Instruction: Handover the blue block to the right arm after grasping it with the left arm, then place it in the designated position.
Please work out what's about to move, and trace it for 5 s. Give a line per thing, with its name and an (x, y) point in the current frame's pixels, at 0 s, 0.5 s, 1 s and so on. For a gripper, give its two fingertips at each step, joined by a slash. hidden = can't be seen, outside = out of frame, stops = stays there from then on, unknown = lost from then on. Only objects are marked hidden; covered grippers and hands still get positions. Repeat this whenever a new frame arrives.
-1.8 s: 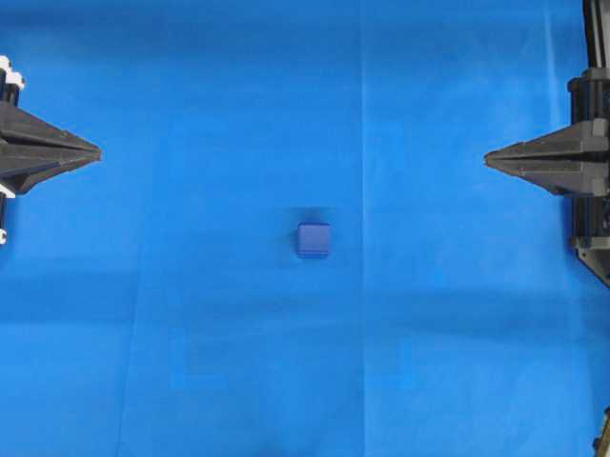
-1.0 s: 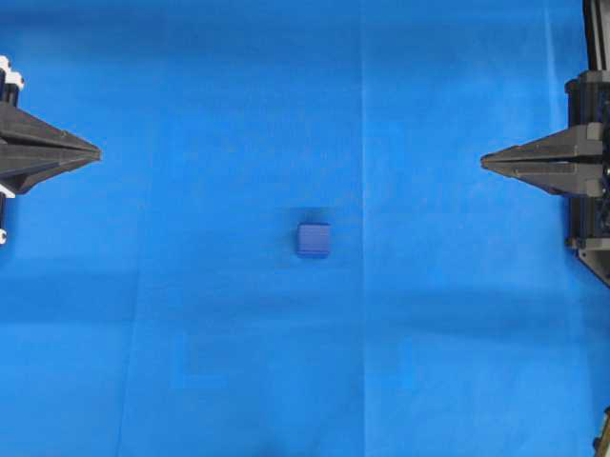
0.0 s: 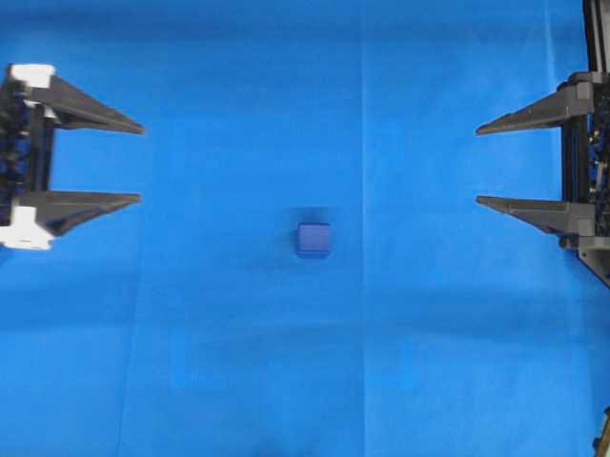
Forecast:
robot's left gripper: (143, 119)/(134, 206) (262, 125)/(258, 211) (364, 136)/(363, 221) (364, 150)/(365, 229) (332, 191)/(328, 264) (329, 191)/(325, 264) (330, 191)/(326, 264) (330, 191)/(326, 264) (329, 200)/(326, 269) (324, 214)/(324, 277) (320, 220)/(321, 280)
robot's right gripper: (489, 209)/(483, 122) (485, 207)/(479, 120) (483, 208)/(477, 121) (483, 208)/(477, 121) (481, 209)/(475, 122) (480, 209)/(474, 123) (479, 210)/(473, 124) (479, 210)/(473, 124) (477, 210)/(471, 125) (472, 212)/(466, 127) (467, 214)/(461, 130)

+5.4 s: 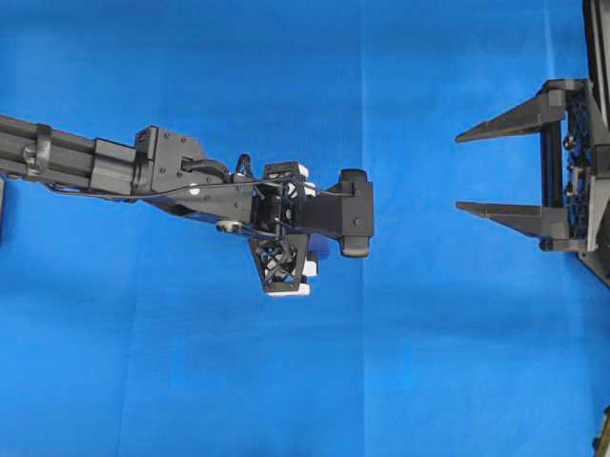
blue block: (313, 240) (313, 240) (311, 234) (309, 221) (307, 210) (307, 210) (307, 210) (307, 207) (297, 196) (284, 185) (283, 185)
robot's left gripper: (321, 234)/(321, 267) (321, 233)/(321, 267) (317, 224)/(317, 260) (315, 209)/(315, 250) (316, 197)/(315, 241) (316, 196)/(316, 240) (316, 197)/(315, 240) (318, 196)/(317, 240) (308, 184)/(306, 230) (295, 170)/(291, 218) (294, 170)/(291, 218)

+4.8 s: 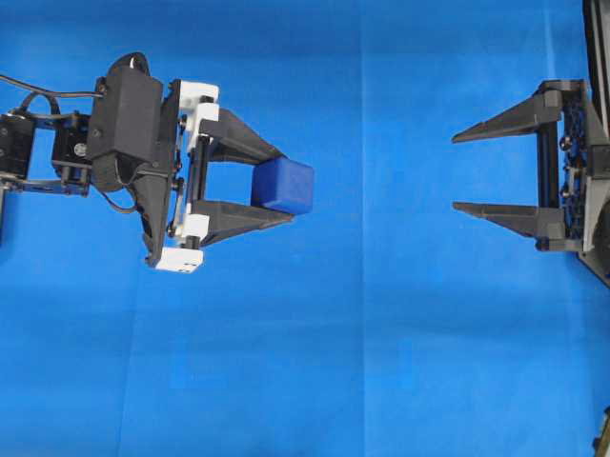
robot's right gripper: (463, 214)/(457, 130) (462, 223)/(462, 136) (463, 222)/(475, 168) (462, 223)/(474, 180) (462, 223)/(474, 179) (462, 223)/(474, 179) (461, 223)/(473, 181) (417, 223)/(417, 181) (327, 224)/(311, 182) (285, 226)/(261, 183) (279, 209)/(266, 185)

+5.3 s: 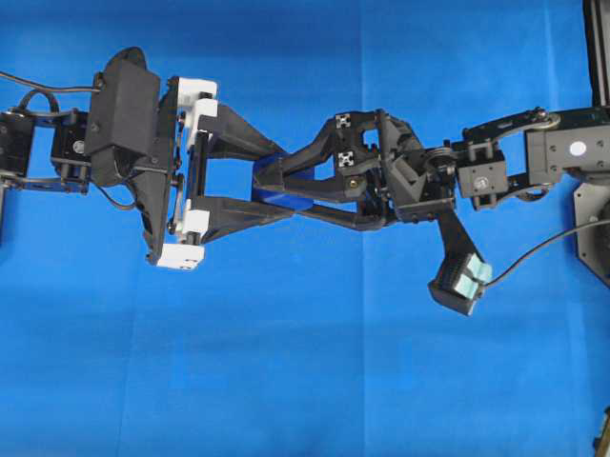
blue block: (283, 182) (314, 175) (344, 167) (368, 165) (382, 170) (397, 176) (401, 178) (399, 179) (402, 179) (411, 179) (420, 179)
robot's left gripper: (294, 167)/(291, 215) (296, 148)/(291, 236) (288, 147)/(282, 235) stops
robot's right gripper: (280, 209)/(266, 185) (277, 203)/(263, 178) (307, 202)/(295, 178) (384, 187)/(376, 162) (390, 197)/(381, 161) (393, 207)/(388, 157) (389, 208)/(385, 160) (389, 209)/(385, 161) (389, 209)/(385, 161) (389, 208)/(386, 161) (404, 206)/(406, 164)

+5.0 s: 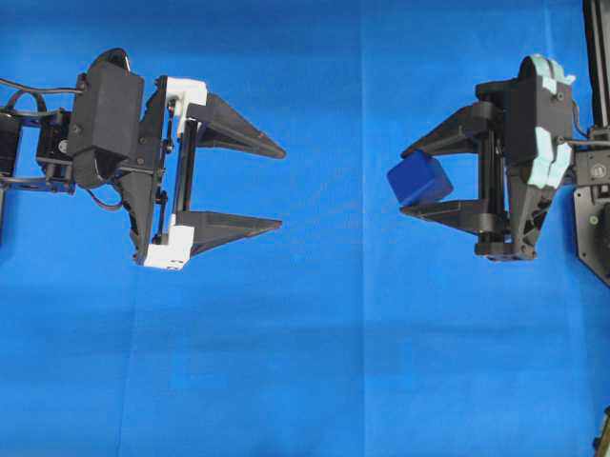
blue block: (419, 179) (426, 182) (426, 182) (388, 196) (341, 215) (306, 230) (296, 235) (292, 235) (298, 234) (304, 233) (304, 233)
robot's right gripper: (403, 206)/(406, 164) (409, 207)/(412, 166) (409, 208)/(412, 166) (381, 223)/(384, 183) (324, 243)/(325, 208) (288, 254)/(289, 222) (282, 258)/(284, 227) (278, 257)/(281, 227) (277, 265)/(284, 215) (284, 263)/(290, 209) (325, 244)/(330, 180)

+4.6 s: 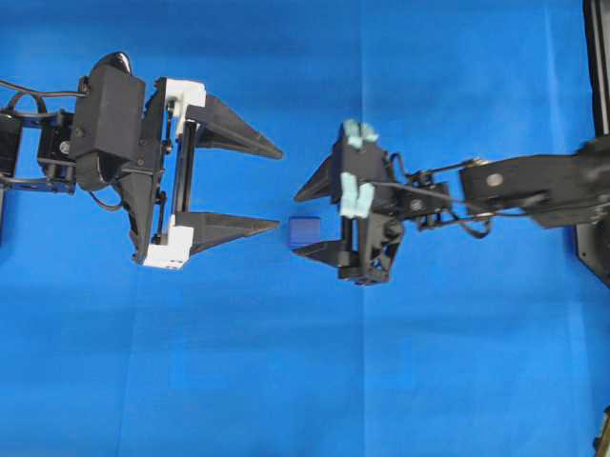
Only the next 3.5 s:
robot's right gripper: (290, 260)/(296, 203) (338, 236)/(343, 169) (373, 220)/(377, 150) (380, 220)/(380, 145) (414, 216)/(403, 138) stops

